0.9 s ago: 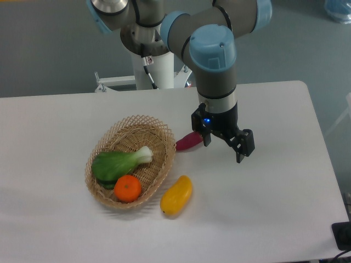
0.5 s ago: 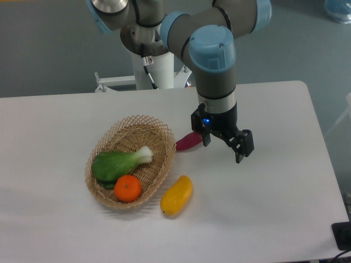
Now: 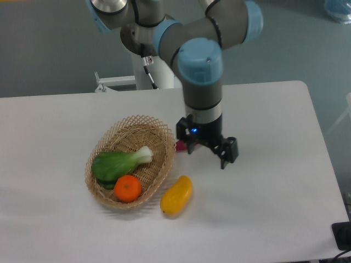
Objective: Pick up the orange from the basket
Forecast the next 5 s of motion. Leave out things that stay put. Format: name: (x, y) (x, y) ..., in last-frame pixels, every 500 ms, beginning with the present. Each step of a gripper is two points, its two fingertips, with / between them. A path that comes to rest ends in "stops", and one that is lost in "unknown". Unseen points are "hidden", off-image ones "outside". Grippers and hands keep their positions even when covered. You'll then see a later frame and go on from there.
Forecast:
orange: (128, 188) (128, 188) (128, 188) (128, 188) (129, 189) (130, 190) (131, 190) (147, 183) (164, 177) (189, 168) (217, 159)
gripper: (225, 165)/(196, 151) (171, 180)/(139, 172) (137, 187)/(106, 181) (140, 188)/(110, 182) (146, 188)/(116, 183) (147, 190)/(117, 185) (144, 192)/(121, 188) (143, 191)/(121, 187) (164, 187)/(141, 178) (209, 170)/(185, 158) (231, 165)/(207, 153)

